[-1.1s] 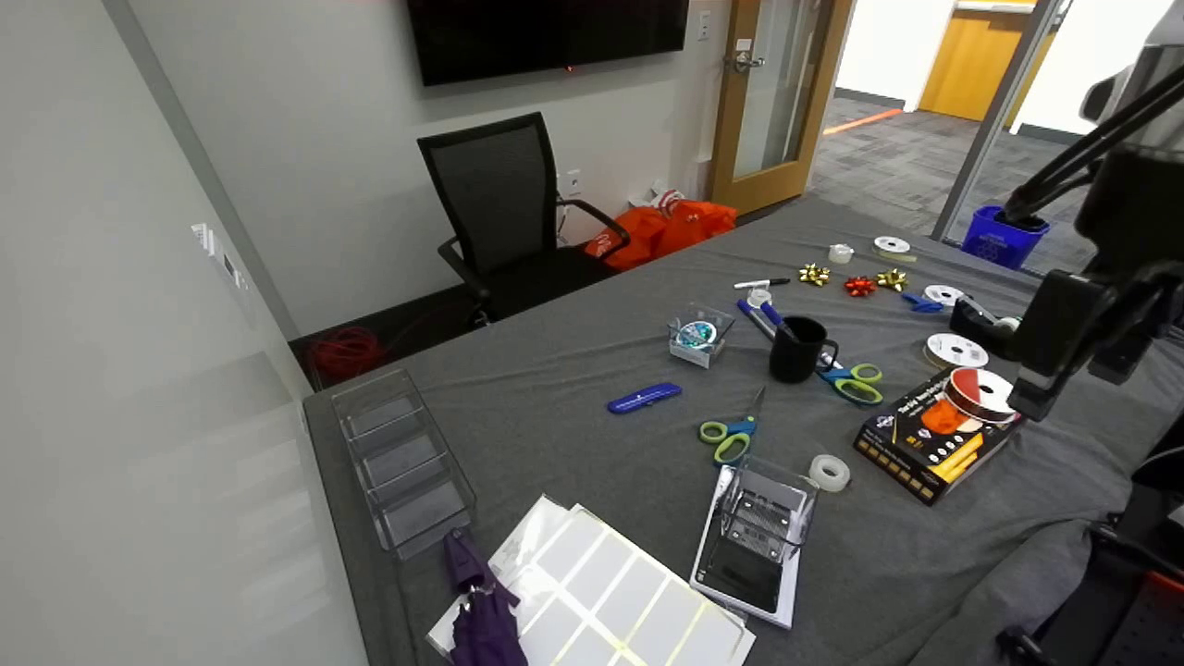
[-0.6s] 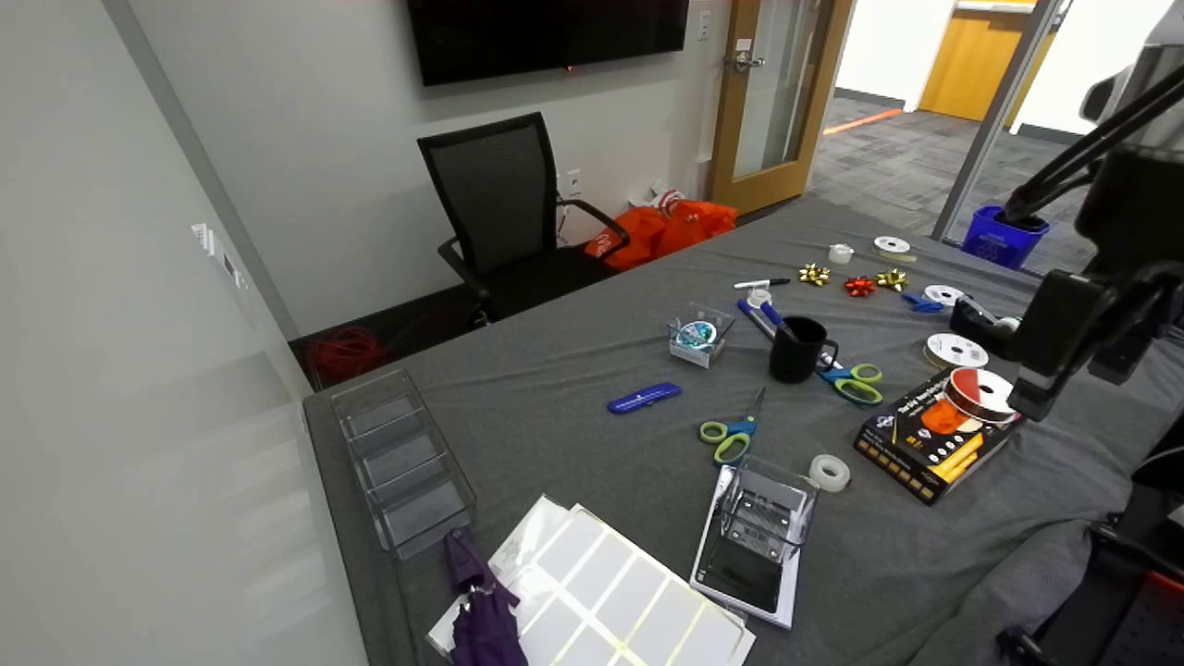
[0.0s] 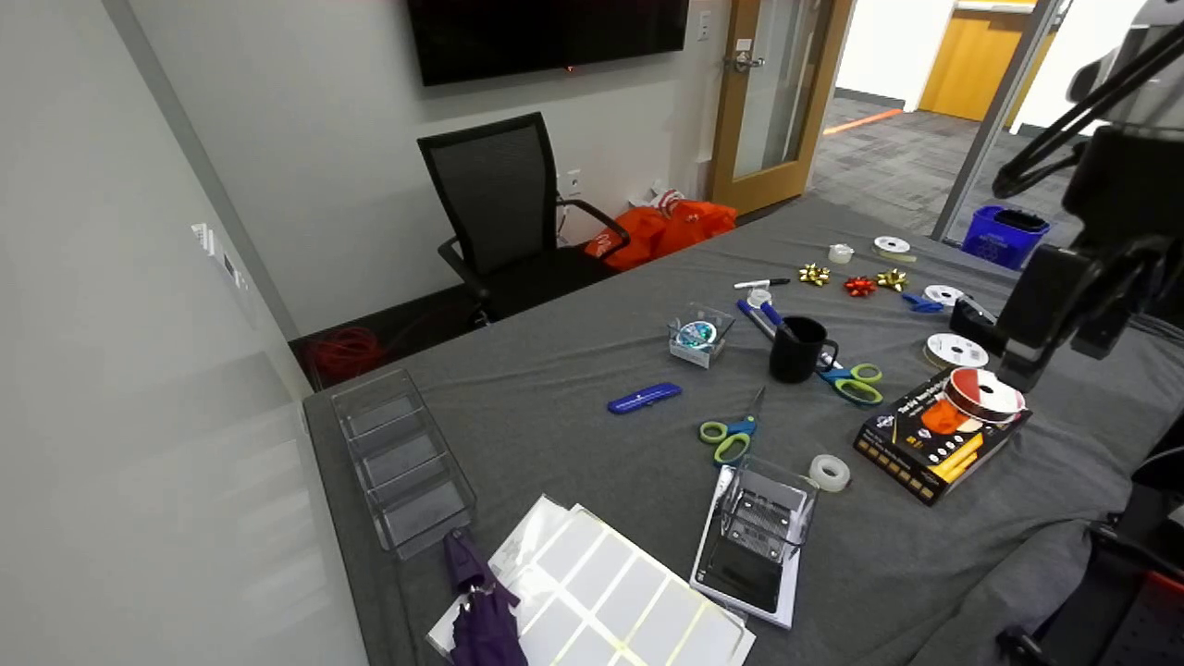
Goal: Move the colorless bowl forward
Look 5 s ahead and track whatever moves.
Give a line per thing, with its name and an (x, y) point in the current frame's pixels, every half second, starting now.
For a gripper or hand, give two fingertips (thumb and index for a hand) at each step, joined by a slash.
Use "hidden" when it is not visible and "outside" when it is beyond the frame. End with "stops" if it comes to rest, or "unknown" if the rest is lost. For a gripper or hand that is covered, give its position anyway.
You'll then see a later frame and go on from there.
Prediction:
gripper: (1080, 346)/(1015, 376) (1071, 342)/(1006, 370) (970, 350)/(894, 353) (950, 398)/(867, 399) (907, 445)/(828, 442) (861, 468)/(790, 461) (865, 456)/(796, 453) (865, 453)/(796, 450) (866, 478)/(795, 474) (859, 509)/(788, 501) (832, 519)/(790, 512)

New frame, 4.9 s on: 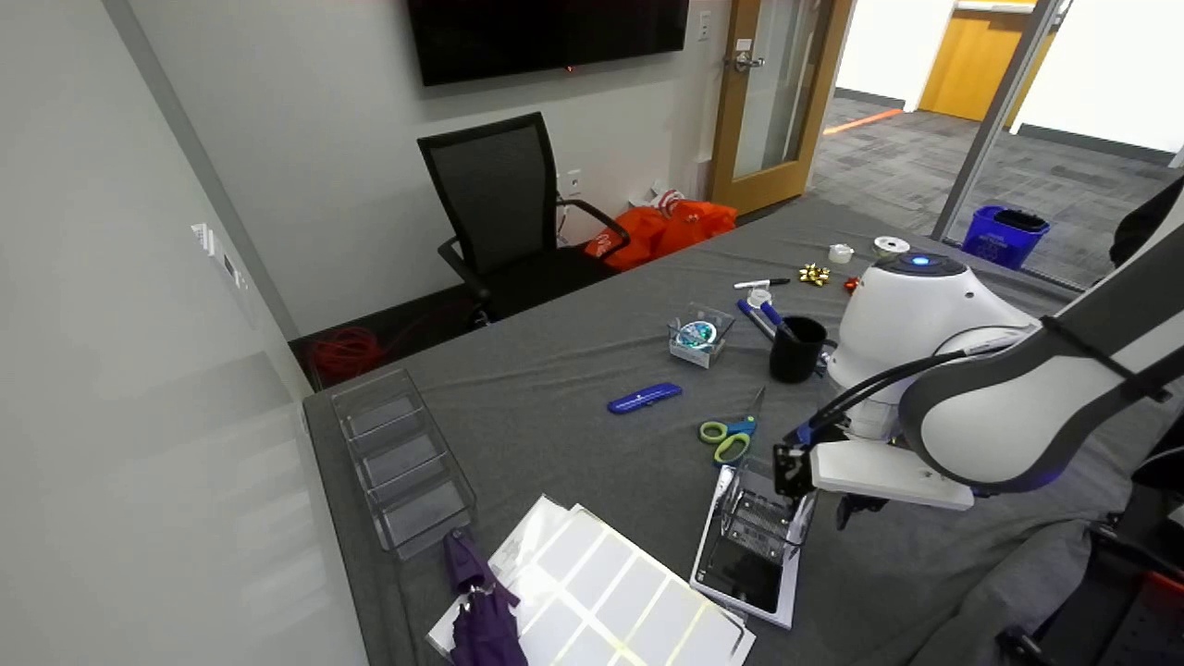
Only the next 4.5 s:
clear plastic bowl: (764, 512) (744, 498) (725, 483) (704, 467) (672, 421) (639, 375) (632, 385) stops
large packing tape roll: hidden hidden hidden hidden hidden (1066, 231) (1071, 246) (1091, 240) (1115, 226) (1140, 212)
human hand: outside outside outside outside outside (1054, 244)/(1036, 235) (1063, 260)/(1040, 249) (1083, 255)/(1059, 244) (1106, 242)/(1082, 231) (1129, 228)/(1105, 217)
gripper: (836, 519)/(789, 512) (808, 514)/(799, 512) (792, 512)/(788, 511) (741, 467)/(738, 466) (699, 402)/(696, 401) (673, 381)/(671, 380) (664, 394)/(662, 393) (664, 401)/(662, 399) (672, 402)/(649, 385) (679, 402)/(636, 372)

